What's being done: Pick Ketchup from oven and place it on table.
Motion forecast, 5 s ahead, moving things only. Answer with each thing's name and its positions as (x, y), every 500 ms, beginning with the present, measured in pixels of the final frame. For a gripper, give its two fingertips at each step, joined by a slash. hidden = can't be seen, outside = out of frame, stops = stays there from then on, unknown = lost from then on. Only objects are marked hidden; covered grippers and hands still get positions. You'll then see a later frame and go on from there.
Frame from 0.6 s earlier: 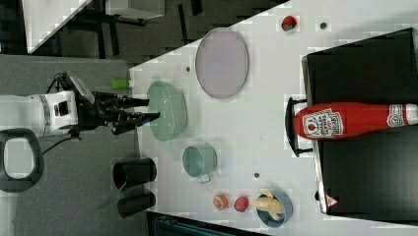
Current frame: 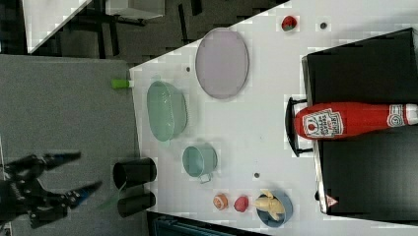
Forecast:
red ketchup bottle: (354, 120) (354, 120) (354, 120) (354, 120) (348, 117) (330, 109) (312, 101) (290, 97) (256, 104) (223, 111) (229, 118)
black robot gripper: (81, 155)/(102, 183) (184, 125)/(203, 161) (268, 104)/(284, 148) (322, 97)/(333, 141) (327, 101)/(333, 135) (307, 96)/(314, 128) (287, 92)/(296, 120) (266, 91)/(275, 116) (240, 101)/(248, 119) (214, 111)/(220, 123) (221, 119)/(227, 130)

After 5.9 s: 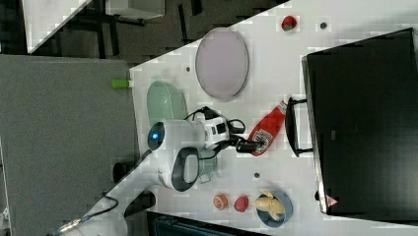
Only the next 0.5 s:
black robot gripper: (257, 134)/(263, 145) (183, 111)/(199, 129)

